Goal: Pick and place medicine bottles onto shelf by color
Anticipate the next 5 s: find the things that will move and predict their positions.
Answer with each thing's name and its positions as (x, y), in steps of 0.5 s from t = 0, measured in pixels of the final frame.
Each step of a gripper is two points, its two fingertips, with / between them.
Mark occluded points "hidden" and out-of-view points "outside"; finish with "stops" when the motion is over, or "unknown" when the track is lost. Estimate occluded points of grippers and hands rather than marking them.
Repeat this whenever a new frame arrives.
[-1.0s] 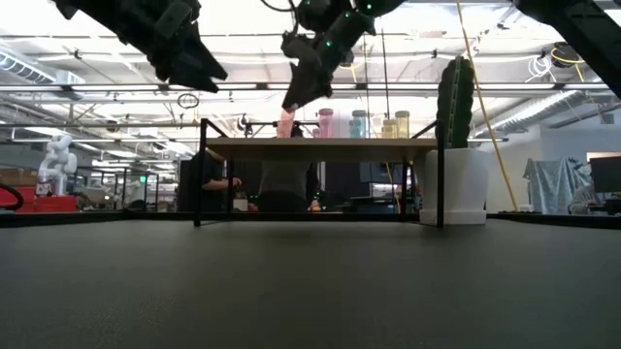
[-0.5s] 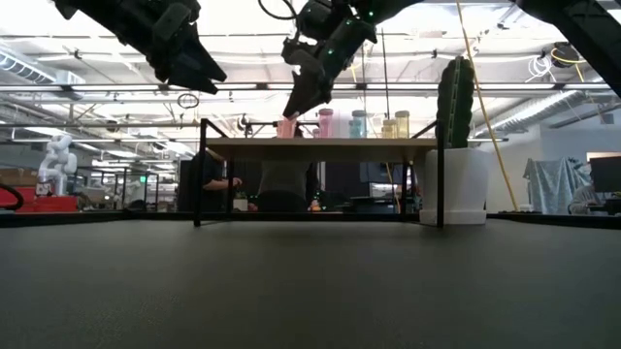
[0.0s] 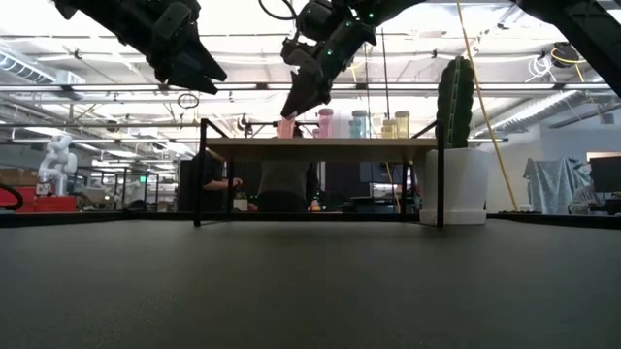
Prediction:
left gripper: (216, 92)/(226, 79) (218, 90)/(228, 76) (219, 89)/(230, 74) (220, 79)/(230, 63) (209, 35)/(213, 23) (196, 25)/(196, 22) (169, 58)/(169, 56) (161, 82)/(161, 80) (155, 98)/(155, 96) (154, 111)/(155, 108) (154, 113)/(155, 111)
right gripper: (290, 119)/(281, 114) (290, 109)/(281, 102) (289, 98)/(281, 90) (292, 76)/(285, 67) (307, 12)/(305, 10) outside (471, 43)/(471, 39) (480, 68)/(481, 57) (480, 55)/(480, 52) (479, 74)/(479, 71) (478, 78)/(478, 75)

